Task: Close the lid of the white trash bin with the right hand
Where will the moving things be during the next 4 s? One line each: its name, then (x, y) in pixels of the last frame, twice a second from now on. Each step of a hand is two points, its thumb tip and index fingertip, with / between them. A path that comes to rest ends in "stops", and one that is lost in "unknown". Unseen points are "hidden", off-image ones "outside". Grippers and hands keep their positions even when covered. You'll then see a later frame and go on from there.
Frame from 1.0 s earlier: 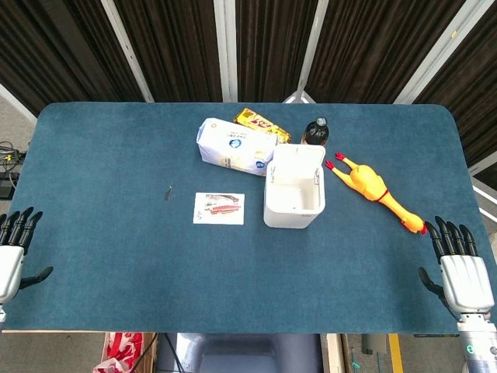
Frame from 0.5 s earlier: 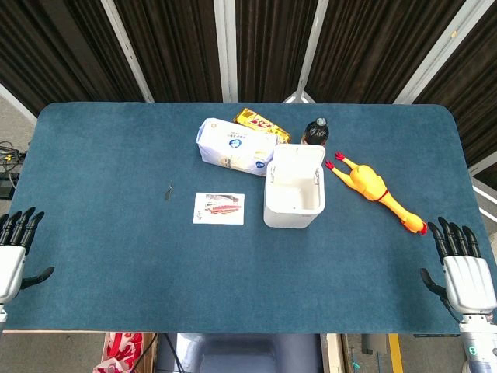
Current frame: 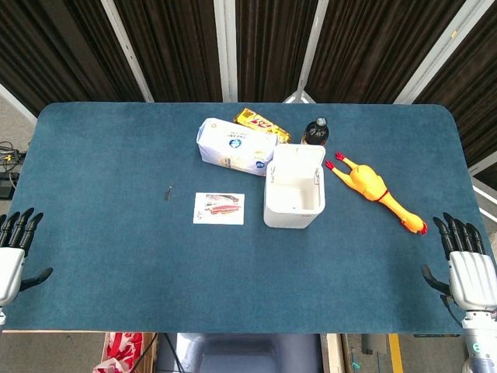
white trash bin lid: (297, 162) (297, 162) (297, 162) (297, 162) (297, 163) (296, 172) (295, 181) (295, 186) (295, 187)
right robot hand: (423, 266)/(435, 218) (409, 218)/(419, 169) (375, 184)/(376, 132) (344, 176)/(341, 129) (325, 182)/(318, 144) (311, 199)/(301, 167) (305, 222)/(293, 185) (300, 240)/(288, 198) (302, 235)/(291, 192)

